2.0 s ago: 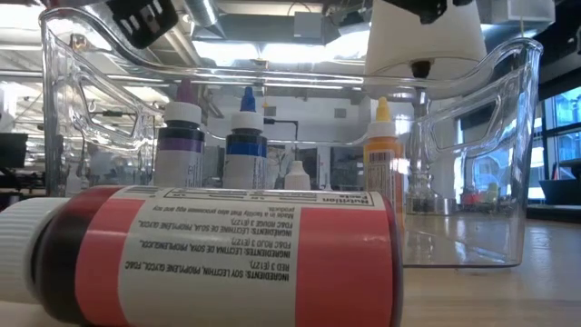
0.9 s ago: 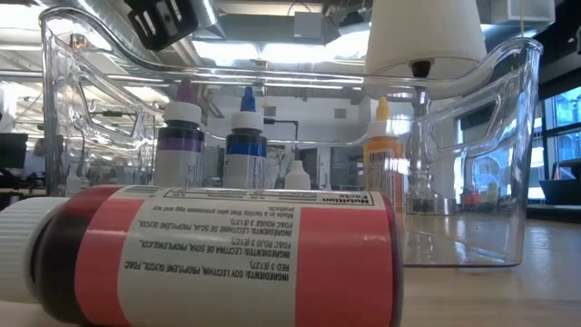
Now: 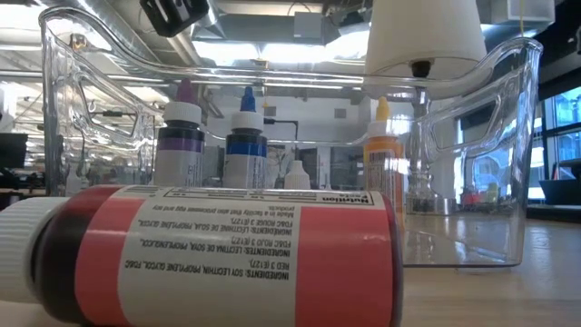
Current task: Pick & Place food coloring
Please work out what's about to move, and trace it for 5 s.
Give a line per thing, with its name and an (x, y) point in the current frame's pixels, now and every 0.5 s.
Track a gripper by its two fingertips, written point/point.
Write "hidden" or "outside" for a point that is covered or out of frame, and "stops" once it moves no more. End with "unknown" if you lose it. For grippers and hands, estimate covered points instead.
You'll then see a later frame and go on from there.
orange food coloring bottle: hidden hidden hidden (172, 5) (287, 70) (341, 101) (349, 117) (354, 140) (355, 145) (354, 158) (350, 159)
yellow food coloring bottle: (383, 169) (383, 169) (383, 169) (383, 169) (383, 169) (383, 169) (384, 169) (392, 168) stops
robot's left gripper: outside outside outside outside (208, 14)/outside (206, 20)/outside (207, 35)/outside (206, 38)/(193, 2) (203, 42)/(190, 9) stops
robot's right gripper: outside outside outside outside (343, 63)/(333, 68) (357, 79)/(345, 84) (354, 65)/(340, 70) (361, 112)/(347, 112) (365, 114)/(347, 114) (363, 122)/(345, 121) (359, 120)/(341, 119)

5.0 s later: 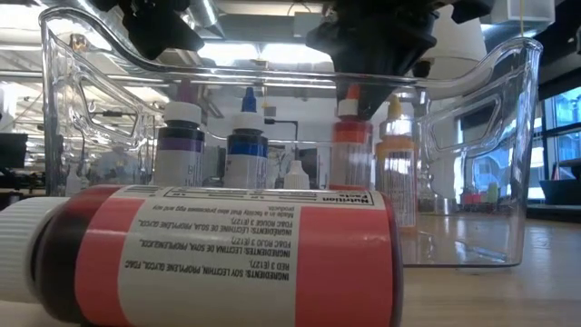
robot's left gripper: (202, 43)/(189, 10) (202, 45)/(189, 11) (199, 48)/(187, 15) (200, 48)/(187, 15) (200, 48)/(187, 15) (199, 48)/(187, 16) (200, 48)/(187, 15) (186, 57)/(172, 26) (180, 49)/(164, 17) stops
robot's right gripper: (359, 120)/(341, 119) (354, 118)/(338, 118) (368, 135)/(350, 135) (365, 136)/(347, 134) (364, 136)/(346, 134) (362, 135)/(344, 133) (369, 128)/(339, 126) (390, 46)/(358, 59) (398, 120)/(388, 117) (396, 186)/(390, 181) (396, 195)/(392, 193)

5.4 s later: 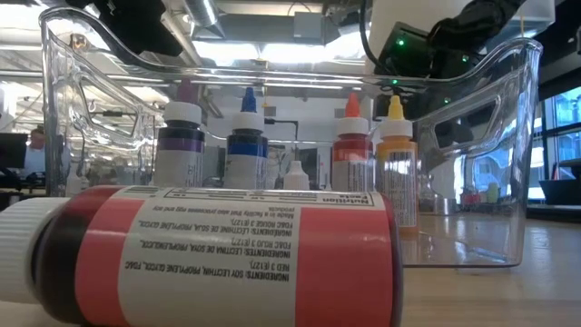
small green food coloring bottle: (421, 193) (421, 193) (429, 192) (454, 202) (467, 218) (470, 218) (473, 217) (434, 122) (391, 57) (368, 79) (377, 171)
robot's right gripper: (395, 194)/(394, 194) (394, 187)/(394, 187) (409, 196)/(409, 195) (414, 200)/(412, 200) (449, 209)/(443, 208) (465, 205)/(457, 199) (486, 235)/(477, 229) (446, 186)/(444, 186) (373, 31)/(370, 36) (384, 102)/(376, 106) (405, 193)/(394, 191)

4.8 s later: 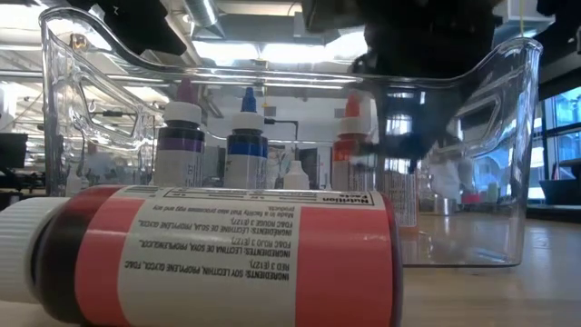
small green food coloring bottle: (372, 160) (385, 187) (399, 215) (407, 232) stops
robot's left gripper: (184, 48)/(167, 19) (184, 48)/(167, 19) (184, 48)/(167, 19) (184, 48)/(167, 19) (185, 47)/(168, 18) (189, 47)/(176, 19) (194, 112)/(197, 105) (185, 138)/(197, 137) (172, 160)/(186, 161) (164, 191)/(179, 196) (171, 198)/(185, 202)
robot's right gripper: (397, 174)/(388, 173) (406, 193)/(392, 191) (420, 153)/(401, 154) (438, 46)/(424, 56) (434, 62)/(424, 66) (439, 67)/(434, 69) (437, 73)/(434, 74) (447, 71)/(440, 73) stops

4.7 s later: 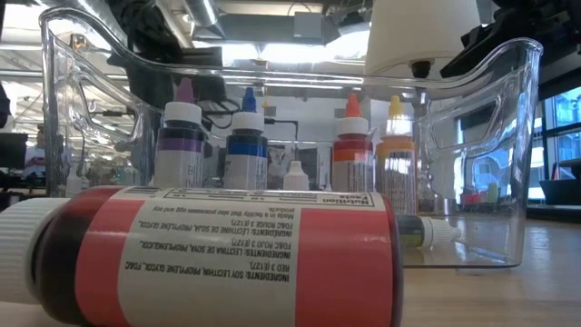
small red food coloring bottle: hidden hidden hidden hidden (241, 71) hidden (212, 73) (208, 84) (203, 99) (197, 114) hidden
robot's left gripper: (162, 196)/(176, 202) (171, 198)/(185, 202) (175, 199)/(181, 201) (179, 190)/(183, 191) (248, 84)/(250, 80) outside (231, 67)/(226, 57) (218, 132)/(213, 126) (211, 129)/(202, 118) (211, 128)/(202, 117) (210, 129)/(198, 114)
robot's right gripper: (447, 71)/(440, 73) (447, 71)/(440, 73) (447, 71)/(440, 73) (447, 71)/(440, 73) (442, 60)/(436, 64) stops

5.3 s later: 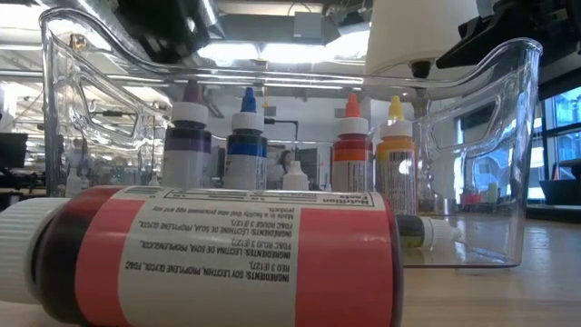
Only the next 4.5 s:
robot's left gripper: (185, 40)/(169, 12) (139, 72)/(133, 62) (92, 140)/(84, 136) (95, 144)/(85, 141) (92, 145)/(80, 140) (96, 143)/(78, 133) (82, 188)/(64, 190) (79, 195)/(68, 197) (75, 195)/(70, 196) (88, 129)/(83, 127)

